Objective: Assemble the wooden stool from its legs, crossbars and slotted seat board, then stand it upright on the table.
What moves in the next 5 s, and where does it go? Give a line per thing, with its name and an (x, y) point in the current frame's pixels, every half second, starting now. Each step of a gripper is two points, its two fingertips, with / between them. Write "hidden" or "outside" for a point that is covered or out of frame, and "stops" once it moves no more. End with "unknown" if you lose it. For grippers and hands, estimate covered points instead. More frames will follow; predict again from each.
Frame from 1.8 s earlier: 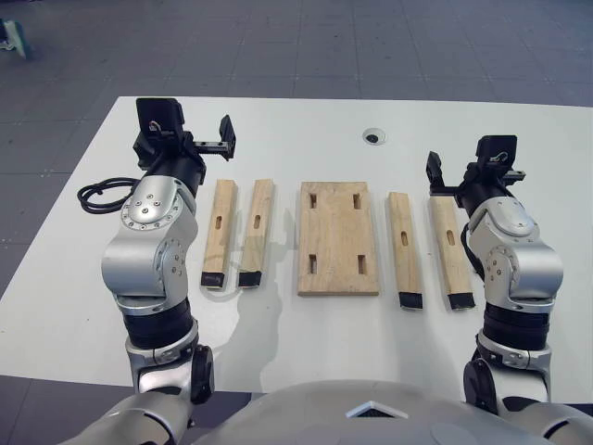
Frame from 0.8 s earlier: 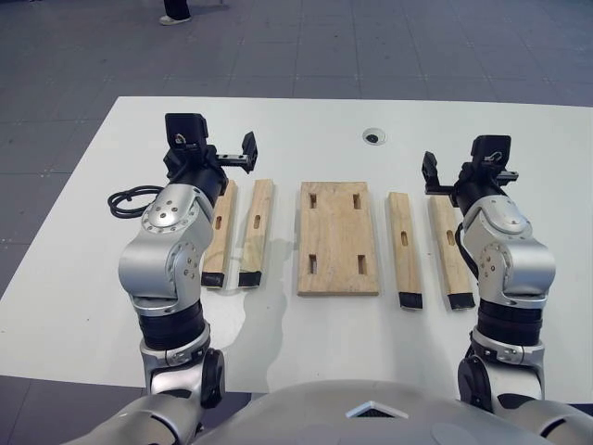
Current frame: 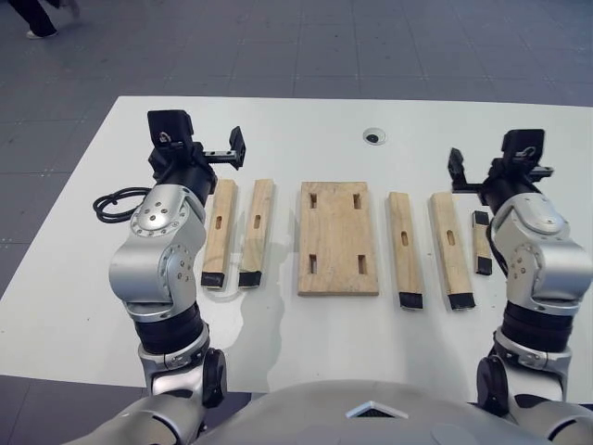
short wooden crossbar with black ends: (482, 243) (482, 243) (482, 243) (482, 243) (482, 243) (502, 232) (482, 119) (382, 41) (308, 51) (296, 89) (296, 100)
left gripper: (163, 127)/(238, 127) (152, 140)/(227, 139) (150, 144)/(226, 142) (150, 142)/(227, 141) (153, 142)/(229, 140) (155, 138)/(230, 136) (204, 114)/(263, 101) (262, 91)/(297, 57) (286, 81)/(306, 28) (292, 75)/(316, 15) (299, 76)/(312, 43)
right gripper: (454, 148)/(530, 148) (462, 209)/(537, 206) (467, 246)/(536, 242) (468, 252)/(528, 250) (472, 253)/(508, 251) (494, 242)/(514, 242) (475, 136)/(497, 134) (378, 68)/(403, 61) (309, 83)/(332, 72) (299, 116)/(320, 105) (299, 131)/(318, 120)

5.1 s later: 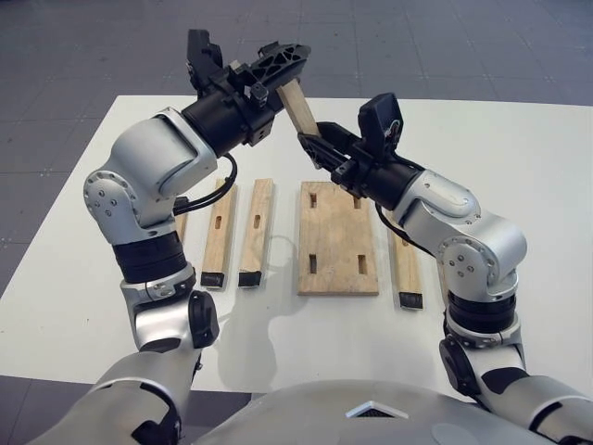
short wooden crossbar with black ends: (296, 102) (294, 104) (296, 110) (294, 115) (278, 115) (238, 128) (204, 167) (201, 196) (197, 196) (198, 184) (201, 192)
left gripper: (299, 76)/(310, 49) (288, 82)/(294, 70) (289, 88)/(295, 77) (285, 93)/(292, 83) (265, 94)/(274, 85) (223, 107)/(236, 102) (190, 147)/(203, 145) (186, 176)/(198, 174) (182, 177)/(193, 174) (184, 165)/(195, 162) (186, 173)/(198, 171)
right gripper: (298, 133)/(317, 123) (300, 136)/(319, 124) (303, 141)/(321, 128) (305, 147)/(325, 130) (307, 157)/(338, 128) (376, 122)/(440, 109) (424, 102)/(506, 105) stops

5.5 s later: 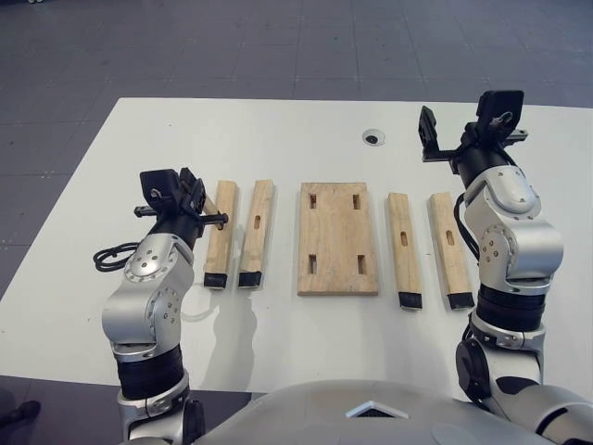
short wooden crossbar with black ends: (204, 199) (208, 198) (212, 196) (214, 196) (215, 196) (215, 195) (214, 195) (214, 195) (226, 201) stops
slotted wooden leg with black tip: (221, 235) (225, 233) (229, 231) (232, 230) (233, 229) (233, 229) (233, 229) (233, 229) (239, 235) stops
left gripper: (189, 182)/(200, 179) (194, 181)/(205, 178) (199, 180)/(210, 177) (203, 179)/(215, 176) (204, 178)/(218, 176) (188, 154)/(215, 152) (160, 113)/(208, 111) (110, 24)/(176, 24) (157, 95)/(213, 88) (155, 178)/(211, 174) (172, 256)/(228, 254)
right gripper: (424, 106)/(506, 108) (423, 103)/(504, 105) (422, 100)/(503, 101) (420, 98)/(502, 98) (419, 98)/(501, 98) (419, 98)/(500, 98) (418, 98)/(500, 98) (417, 98)/(499, 98) (420, 99)/(501, 100) (424, 110)/(504, 113) (420, 115)/(501, 117)

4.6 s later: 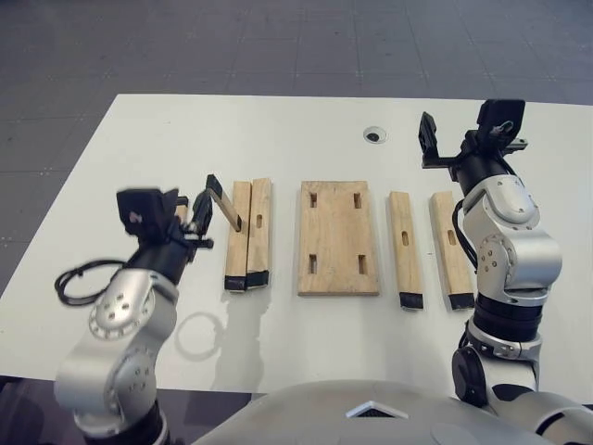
short wooden crossbar with black ends: (224, 203) (224, 204) (224, 201) (223, 197) (222, 192) (219, 190) (220, 190) hidden hidden hidden (351, 17)
slotted wooden leg with black tip: (239, 236) (240, 237) (240, 235) (239, 230) (238, 226) (235, 223) (238, 180) (257, 7) (299, 5) (330, 18) (344, 33)
left gripper: (151, 193)/(208, 190) (177, 272)/(233, 270) (188, 296)/(244, 295) (190, 283)/(246, 282) (193, 268)/(245, 268) (200, 248)/(239, 249) (219, 208)/(241, 207) (250, 45)/(265, 34) (289, 49)/(303, 30) (311, 72)/(328, 48) (315, 92)/(333, 68)
right gripper: (424, 112)/(505, 116) (418, 116)/(500, 118) (416, 117)/(497, 117) (415, 115)/(496, 114) (415, 113)/(496, 112) (414, 111)/(495, 110) (416, 84)/(484, 83) (413, 0)/(422, 0) (373, 0)/(363, 0) (348, 0)/(335, 12) (341, 0)/(335, 26)

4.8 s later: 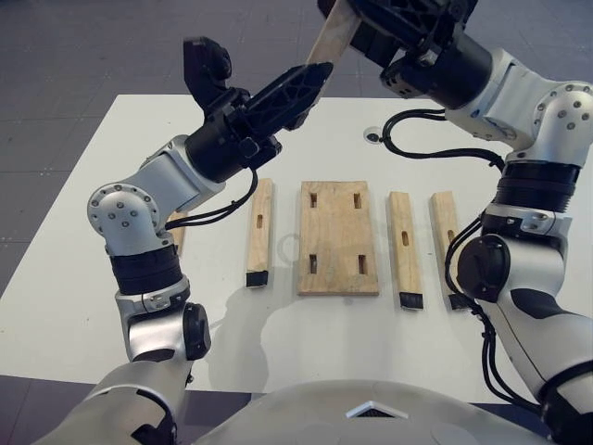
short wooden crossbar with black ends: (347, 11) (357, 27) (354, 86) (352, 128) (354, 98) (356, 69) (357, 68) (358, 111) (358, 154) (364, 167) (349, 180)
slotted wooden leg with black tip: (342, 28) (347, 41) (378, 93) (405, 131) (410, 111) (415, 90) (417, 92) (415, 128) (414, 163) (417, 177) (405, 188)
wooden seat board with four slots: (337, 238) (337, 238) (337, 238) (337, 239) (334, 243) (332, 248) (330, 252) (329, 256) stops
left gripper: (315, 89)/(333, 65) (315, 96)/(333, 72) (313, 105)/(332, 81) (312, 120)/(330, 100) (311, 160)/(319, 167) (311, 200)/(308, 234) (310, 220)/(303, 271) (309, 210)/(306, 265) (309, 200)/(310, 259) (310, 198)/(312, 258) (312, 198)/(314, 259)
right gripper: (343, 0)/(334, 22) (339, 0)/(336, 32) (357, 100)/(356, 105) (370, 177)/(371, 159) (368, 157)/(370, 138) (366, 137)/(368, 117) (366, 138)/(368, 118) (370, 172)/(370, 151) (374, 205)/(373, 184) (377, 214)/(376, 193) (365, 221)/(368, 198)

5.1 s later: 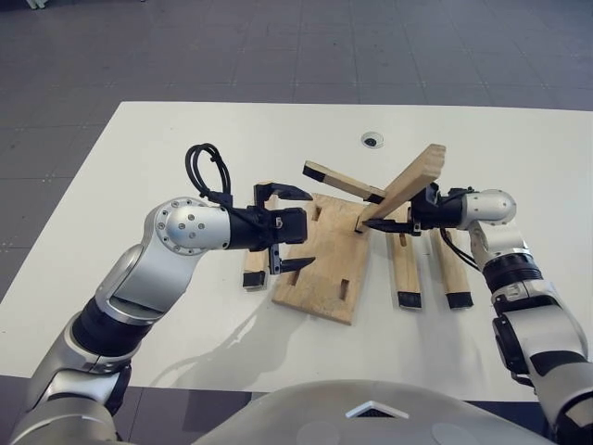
short wooden crossbar with black ends: (345, 183) (345, 182) (346, 182) (349, 172) (345, 162) (345, 159) (345, 160) (340, 171) (339, 177) (343, 179) (341, 184)
slotted wooden leg with black tip: (401, 190) (399, 181) (400, 182) (403, 172) (398, 159) (397, 156) (396, 157) (392, 164) (392, 166) (399, 171) (395, 182)
wooden seat board with four slots: (327, 258) (331, 274) (332, 267) (332, 264) (336, 256) (337, 255) (337, 256) (341, 266) (344, 273) (338, 275) (331, 279)
left gripper: (312, 198)/(315, 260) (317, 201)/(321, 262) (318, 202)/(322, 263) (318, 204)/(322, 264) (321, 216)/(329, 270) (323, 215)/(333, 267) (325, 218)/(336, 268) (329, 234)/(341, 280) (330, 241)/(345, 284) (330, 240)/(346, 282) (328, 241)/(349, 281)
right gripper: (362, 222)/(366, 199) (363, 232)/(373, 212) (363, 232)/(374, 212) (369, 227)/(380, 204) (391, 168)/(405, 140) (416, 80)/(434, 60) (418, 17)/(437, 10) (404, 0)/(423, 0) (378, 14)/(395, 13) (365, 31)/(379, 29) outside

